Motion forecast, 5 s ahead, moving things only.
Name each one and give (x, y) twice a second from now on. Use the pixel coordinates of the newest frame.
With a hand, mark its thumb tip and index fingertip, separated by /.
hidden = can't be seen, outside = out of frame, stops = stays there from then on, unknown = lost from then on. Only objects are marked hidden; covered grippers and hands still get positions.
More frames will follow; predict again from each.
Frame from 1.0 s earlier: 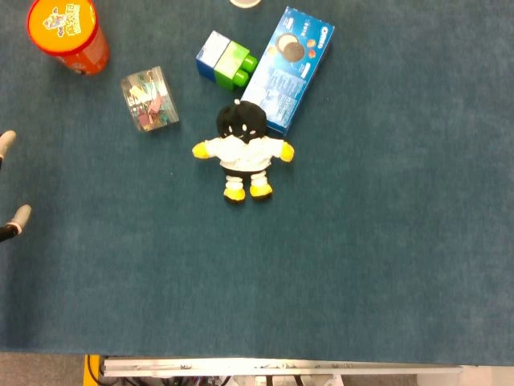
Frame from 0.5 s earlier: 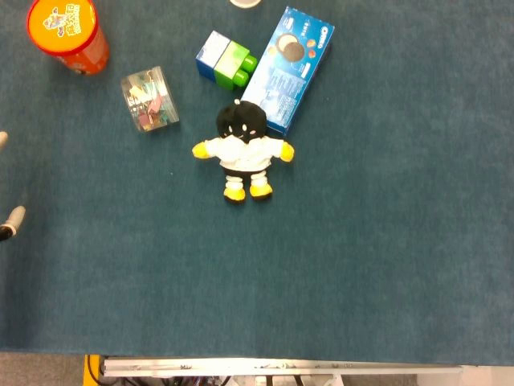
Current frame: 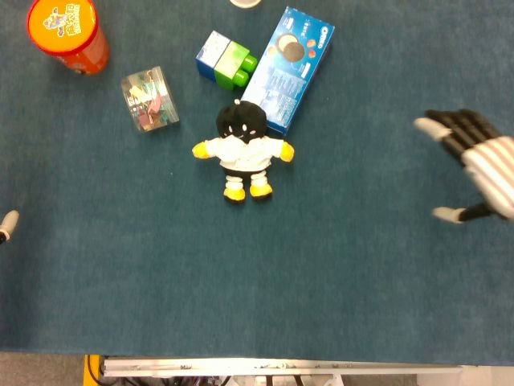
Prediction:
left robot hand: (15, 212)/(0, 138) (8, 215)/(0, 141) (10, 213)/(0, 139) (2, 216)/(0, 142) (0, 217)/(0, 143) (0, 217)/(0, 143) outside outside outside outside (4, 209)/(0, 135)
right robot hand: (434, 211)/(416, 122) (322, 196)/(308, 114) (274, 183)/(257, 105) (236, 171)/(219, 98) (229, 172)/(214, 102) (231, 174)/(214, 101) (223, 174)/(208, 105) (230, 173)/(214, 100) (230, 179)/(215, 109) (278, 168)/(257, 84) (449, 133)/(427, 42)

